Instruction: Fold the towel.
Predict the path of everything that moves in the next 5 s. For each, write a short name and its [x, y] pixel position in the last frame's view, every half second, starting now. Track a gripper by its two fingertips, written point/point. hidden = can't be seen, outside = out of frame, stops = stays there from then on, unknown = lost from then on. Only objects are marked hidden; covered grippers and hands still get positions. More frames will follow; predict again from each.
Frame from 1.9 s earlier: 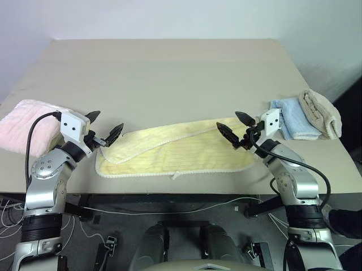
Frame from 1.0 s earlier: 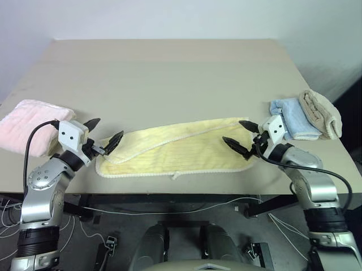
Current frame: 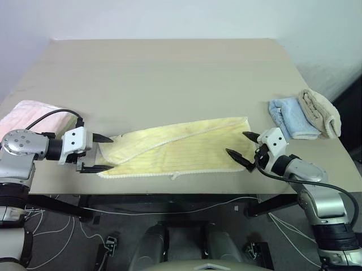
yellow towel: [180, 150] [180, 150] [180, 150] [180, 150] [179, 149] [179, 149] [179, 149] [179, 149] [179, 148] [176, 100] [175, 91]
left gripper: [114, 141]/[114, 167] [114, 145]/[112, 168] [115, 154]/[112, 170] [115, 155]/[112, 165] [112, 140]/[111, 145] [110, 138]/[111, 141] [110, 142]/[112, 145] [111, 142]/[113, 145] [109, 131]/[110, 133] [84, 65]/[86, 67] [82, 89]/[84, 91]
right gripper: [243, 133]/[226, 148] [241, 135]/[224, 151] [240, 134]/[223, 150] [241, 132]/[224, 148] [245, 124]/[228, 143] [253, 110]/[239, 131] [253, 102]/[243, 123] [245, 110]/[242, 120] [243, 114]/[243, 118] [264, 67]/[264, 69] [279, 79]/[279, 81]

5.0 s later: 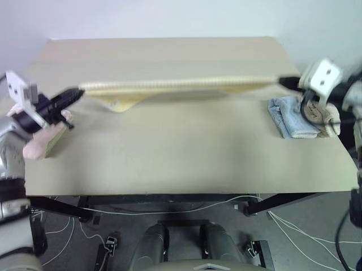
yellow towel: [175, 91] [182, 140] [179, 141] [178, 138] [180, 137] [181, 137] [181, 137] [181, 137] [181, 137] [184, 137] [198, 136]
left gripper: [82, 89]/[84, 91] [91, 155]/[92, 157] [92, 141]/[94, 143] [99, 130]/[100, 132] [99, 126]/[109, 135] [84, 111]/[105, 124] [104, 111]/[123, 128] [122, 122]/[137, 142] [130, 130]/[142, 151] [131, 132]/[144, 153] [132, 133]/[145, 154]
right gripper: [279, 79]/[279, 81] [278, 143]/[276, 147] [271, 133]/[269, 137] [257, 122]/[256, 126] [257, 116]/[252, 128] [282, 98]/[266, 118] [257, 130]/[251, 129] [248, 148]/[244, 135] [248, 149]/[245, 135] [251, 144]/[250, 136] [267, 136]/[266, 133]

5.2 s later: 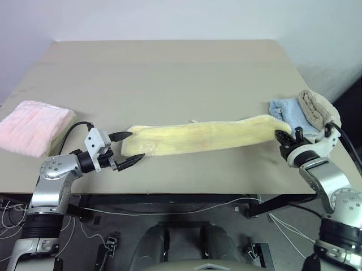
yellow towel: [205, 136] [186, 135] [177, 137] [177, 137] [177, 137] [177, 137] [177, 138] [179, 138] [175, 137] [163, 134] [155, 132]
left gripper: [133, 133]/[145, 154] [136, 134]/[148, 155] [139, 136]/[152, 157] [139, 136]/[153, 156] [136, 137]/[151, 155] [128, 140]/[147, 149] [120, 158]/[139, 154] [128, 152]/[137, 142] [127, 141]/[131, 133] [113, 132]/[116, 127] [110, 121]/[111, 120]
right gripper: [276, 133]/[275, 130] [230, 127]/[228, 125] [200, 142]/[198, 143] [197, 141]/[194, 145] [209, 126]/[199, 138] [200, 122]/[198, 124] [193, 137]/[191, 140] [200, 122]/[199, 126] [204, 116]/[203, 120] [207, 117]/[205, 121] [210, 117]/[208, 121]

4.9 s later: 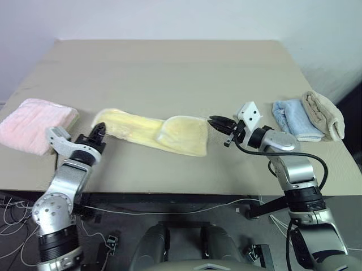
yellow towel: [153, 132] [165, 131] [174, 133] [173, 134] [173, 134] [171, 135] [170, 136] [170, 136] [168, 136] [163, 136] [181, 125]
left gripper: [102, 124]/[103, 123] [141, 113]/[143, 111] [189, 137]/[192, 137] [184, 138]/[197, 151] [151, 100]/[166, 108] [167, 125]/[168, 126] [156, 125]/[157, 126] [132, 116]/[133, 117] [133, 121]/[135, 123] [135, 122]/[136, 124] [138, 122]/[140, 124]
right gripper: [210, 117]/[208, 121] [212, 116]/[210, 120] [218, 117]/[215, 120] [219, 116]/[216, 120] [204, 114]/[203, 116] [185, 128]/[183, 130] [193, 132]/[190, 135] [205, 133]/[199, 134] [189, 138]/[184, 134] [175, 137]/[171, 133] [194, 125]/[191, 122]

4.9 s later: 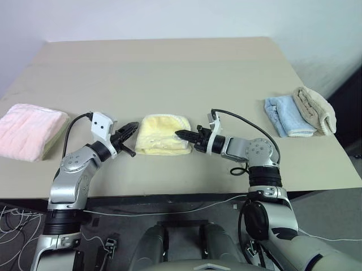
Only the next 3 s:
yellow towel: [163, 135] [251, 86] [304, 99] [304, 103] stops
left gripper: [137, 122]/[139, 124] [145, 124]/[147, 126] [158, 127]/[160, 128] [161, 128]/[162, 129] [163, 129]/[165, 130] [163, 132]/[165, 133] [143, 129]/[145, 131]
right gripper: [178, 135]/[175, 133] [259, 84]/[257, 80] [313, 107]/[315, 102] [312, 114]/[313, 99] [308, 119]/[309, 106] [236, 138]/[234, 132] [233, 115]/[213, 128]

